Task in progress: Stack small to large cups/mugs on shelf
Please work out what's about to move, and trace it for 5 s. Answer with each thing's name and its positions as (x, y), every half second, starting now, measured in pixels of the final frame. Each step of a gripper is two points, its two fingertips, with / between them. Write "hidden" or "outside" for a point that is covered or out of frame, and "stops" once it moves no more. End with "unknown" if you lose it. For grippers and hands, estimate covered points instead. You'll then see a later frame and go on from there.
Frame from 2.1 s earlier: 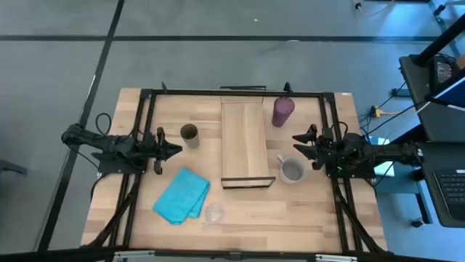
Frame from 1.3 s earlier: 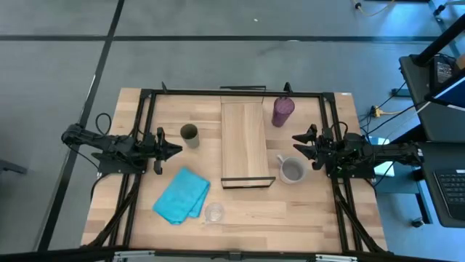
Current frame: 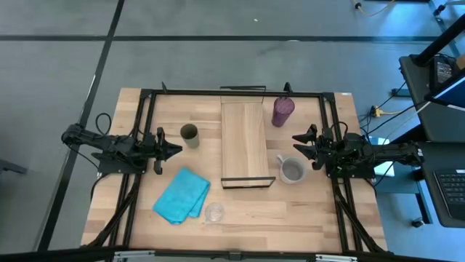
robot's left gripper: (183, 148)/(183, 149) (183, 148)/(183, 149) (183, 148)/(183, 149) (182, 142)/(182, 143) (134, 105)/(133, 106) (158, 110)/(158, 111) (198, 147)/(198, 149) (215, 156)/(215, 157) (211, 178)/(211, 180) (216, 220)/(216, 220) (213, 225)/(213, 225)
robot's right gripper: (293, 145)/(292, 137) (296, 143)/(294, 135) (310, 128)/(308, 121) (355, 101)/(353, 94) (362, 62)/(370, 55) (384, 38)/(396, 31) (347, 86)/(353, 77) (344, 78)/(347, 71) (339, 149)/(332, 140) (332, 153)/(326, 142) (335, 152)/(329, 141)

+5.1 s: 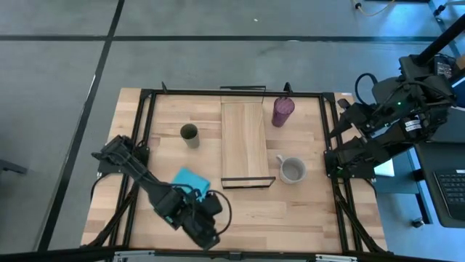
small clear glass mug: hidden (213, 214) (213, 214) (213, 214) (213, 214) (213, 214) (213, 213) (213, 213) (212, 209) (211, 205) (230, 174)
robot's left gripper: (215, 221)/(215, 221) (206, 211)/(206, 211) (206, 211)/(207, 213) (204, 224)/(207, 229) (199, 219)/(203, 225) (201, 216)/(205, 222) (202, 214)/(206, 220) (204, 215)/(206, 219) (205, 217)/(206, 218) (202, 208)/(202, 209) (217, 165)/(217, 166)
robot's right gripper: (334, 150)/(328, 139) (332, 147)/(327, 136) (326, 136)/(323, 125) (326, 135)/(323, 123) (325, 133)/(323, 121) stops

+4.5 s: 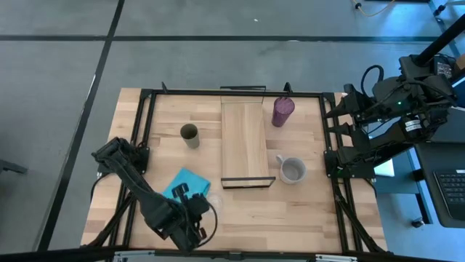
small clear glass mug: (211, 205) (230, 174) (244, 156) (249, 161) (249, 167) (246, 169) stops
robot's left gripper: (202, 208)/(202, 209) (217, 165)/(217, 166) (232, 157)/(232, 158) (237, 160)/(237, 161) (238, 166)/(238, 166) (237, 169)/(237, 169) (236, 170)/(236, 172) (236, 165)/(236, 168) (228, 157)/(228, 160) (224, 153)/(225, 156) (227, 157)/(228, 160)
robot's right gripper: (324, 130)/(323, 119) (324, 130)/(323, 119) (316, 138)/(316, 127) (313, 139)/(312, 129) (321, 134)/(319, 125) (320, 134)/(319, 124) (321, 134)/(319, 125) (320, 134)/(319, 125) (320, 131)/(319, 121) (319, 128)/(320, 118) (314, 127)/(315, 119)

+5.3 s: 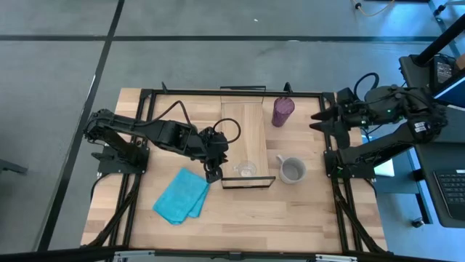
robot's left gripper: (227, 157)/(228, 160) (228, 157)/(228, 160) (234, 160)/(234, 163) (229, 136)/(228, 139) (224, 120)/(224, 123) (223, 115)/(223, 118) stops
robot's right gripper: (309, 126)/(311, 119) (291, 140)/(294, 132) (290, 127)/(293, 120) (307, 133)/(314, 128) (309, 158)/(318, 158) (304, 178)/(312, 179) (302, 178)/(310, 179) (298, 175)/(307, 176) (301, 173)/(304, 173) (302, 172)/(304, 172) (304, 162)/(304, 162)

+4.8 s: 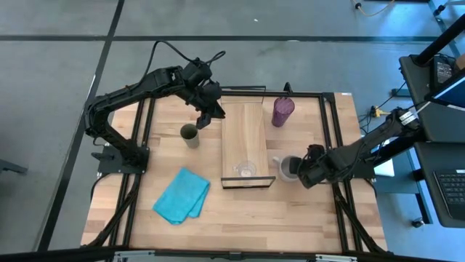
white ceramic mug: (291, 168) (294, 154) (280, 137) (266, 138) (251, 140) (246, 145) (246, 148) stops
robot's left gripper: (225, 114)/(225, 117) (226, 120)/(226, 123) (227, 129)/(227, 132) (226, 139)/(226, 142) (218, 141)/(219, 143) (213, 144)/(213, 146) stops
robot's right gripper: (302, 168)/(303, 168) (306, 151)/(306, 151) (291, 133)/(292, 133) (267, 125)/(267, 125) (257, 131)/(257, 131) (252, 137)/(252, 137) (253, 140)/(254, 140) stops

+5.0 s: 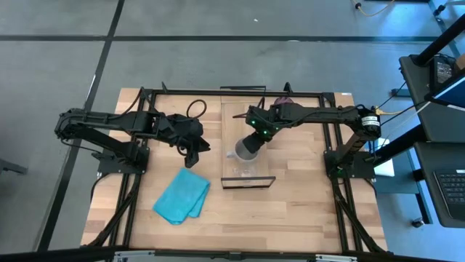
olive gray cup: hidden hidden hidden hidden (190, 136) (190, 136) (190, 136) (193, 135) (196, 134) (210, 125) (230, 117)
robot's left gripper: (210, 146)/(211, 148) (210, 146)/(211, 148) (210, 144)/(211, 147) (207, 139)/(208, 141) (190, 130)/(193, 134) (192, 135)/(195, 138) (194, 134)/(197, 138) (195, 135)/(198, 139) (196, 136)/(197, 137) (209, 117)/(209, 117) (233, 113)/(233, 113)
robot's right gripper: (254, 143)/(255, 142) (257, 140)/(258, 138) (261, 127)/(262, 126) (266, 117)/(268, 116) (276, 103)/(282, 100) (281, 95)/(288, 92) (281, 94)/(288, 91) (282, 93)/(289, 90) (282, 93)/(289, 90) (282, 93)/(289, 90) (301, 86)/(308, 85)

